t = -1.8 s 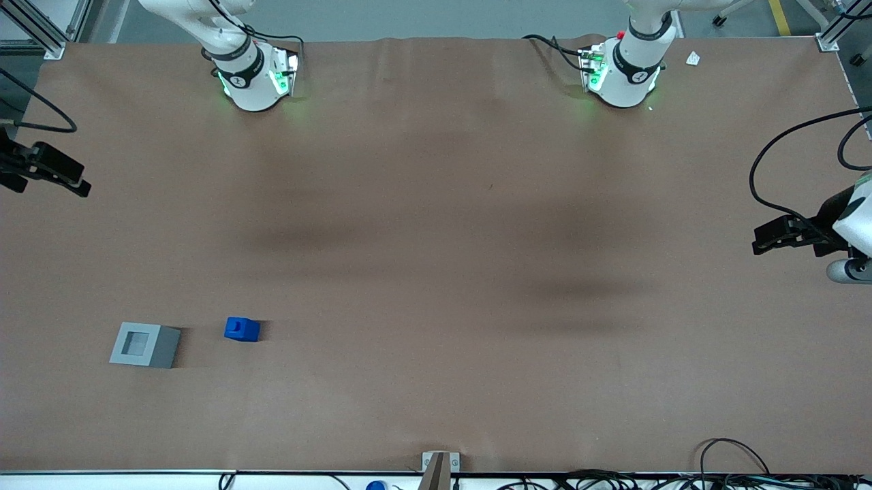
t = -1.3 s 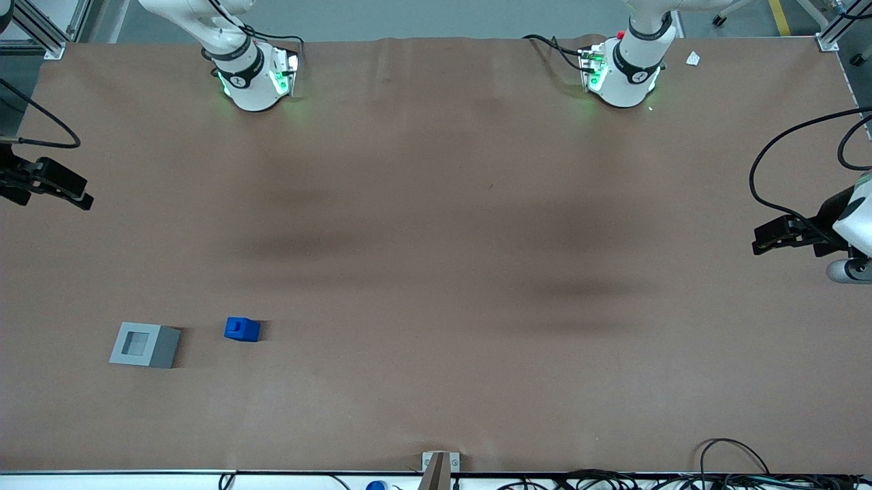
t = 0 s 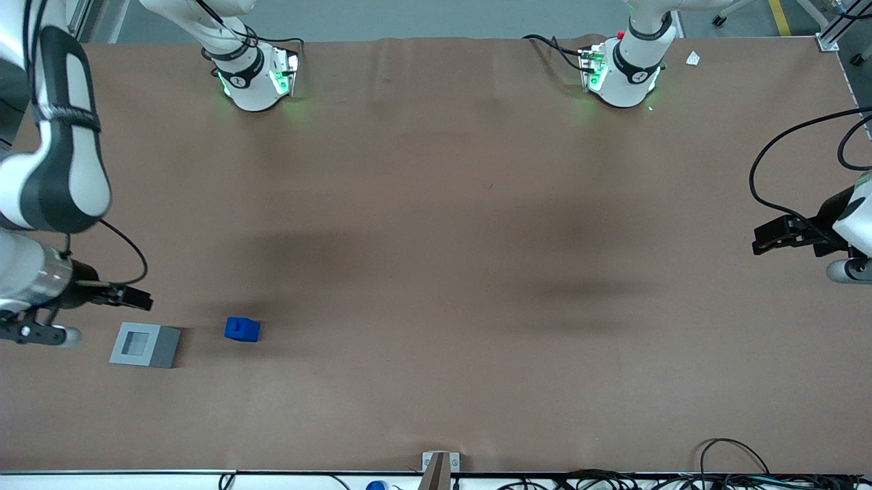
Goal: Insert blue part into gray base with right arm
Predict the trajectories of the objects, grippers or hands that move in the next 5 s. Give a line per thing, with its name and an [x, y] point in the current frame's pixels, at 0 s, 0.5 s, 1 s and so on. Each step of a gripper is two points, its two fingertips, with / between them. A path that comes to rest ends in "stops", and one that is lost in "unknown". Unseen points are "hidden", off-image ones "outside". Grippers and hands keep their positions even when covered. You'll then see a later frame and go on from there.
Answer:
blue block: [243, 329] [243, 329] [243, 329] [243, 329] [243, 329] [241, 331] [240, 333] [230, 337] [157, 338] [117, 338] [111, 345]
gripper: [105, 299]/[148, 305] [157, 320]/[194, 326] [204, 324]/[241, 326] [208, 326]/[244, 328] [212, 327]/[248, 330] [220, 325]/[252, 329] [229, 326]/[248, 328] [217, 333]/[237, 335] [135, 330]/[157, 335] [96, 332]/[118, 335] [94, 340]/[116, 342]

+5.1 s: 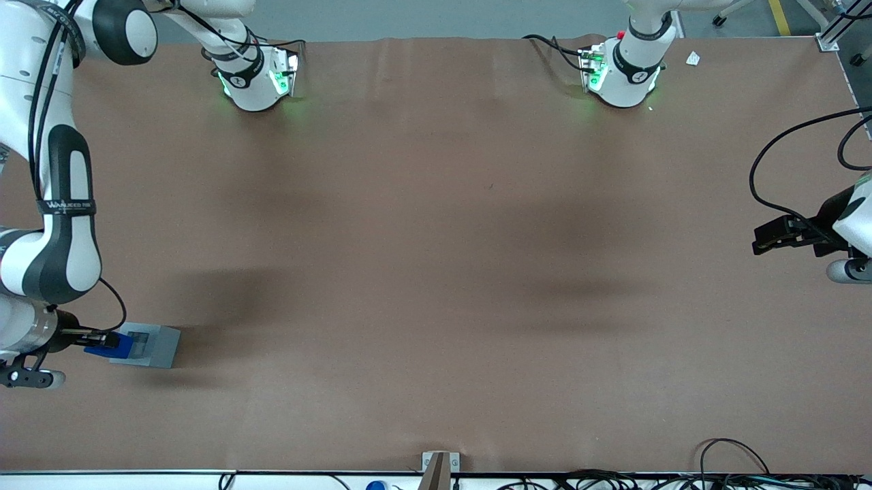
blue block: [109, 346] [119, 339] [125, 340] stops
gripper: [94, 340]/[116, 343] [102, 335]/[124, 337] [107, 336]/[129, 338] [110, 337]/[131, 339] [116, 336]/[137, 339] [109, 337]/[146, 342] stops

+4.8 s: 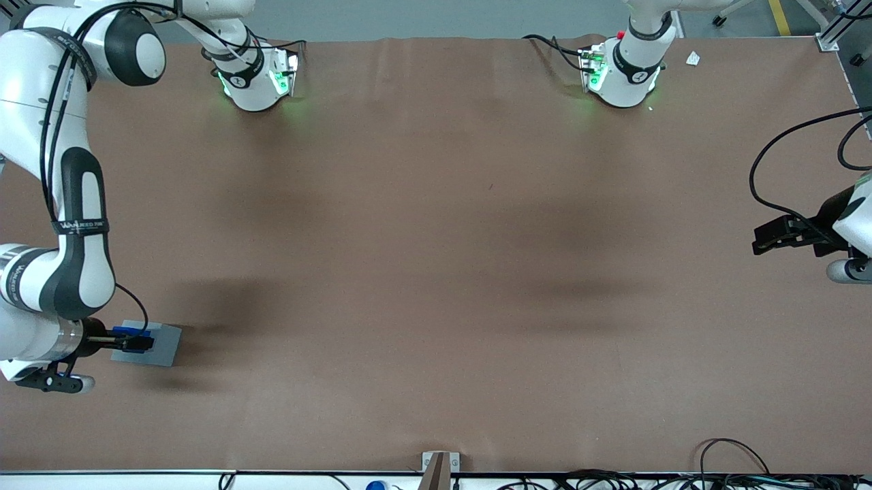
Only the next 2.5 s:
gripper: [113, 338]/[150, 343] [100, 346]/[140, 350] [19, 304]/[71, 308] [38, 242]/[97, 243] [67, 219]/[122, 220] [11, 200]/[69, 205]

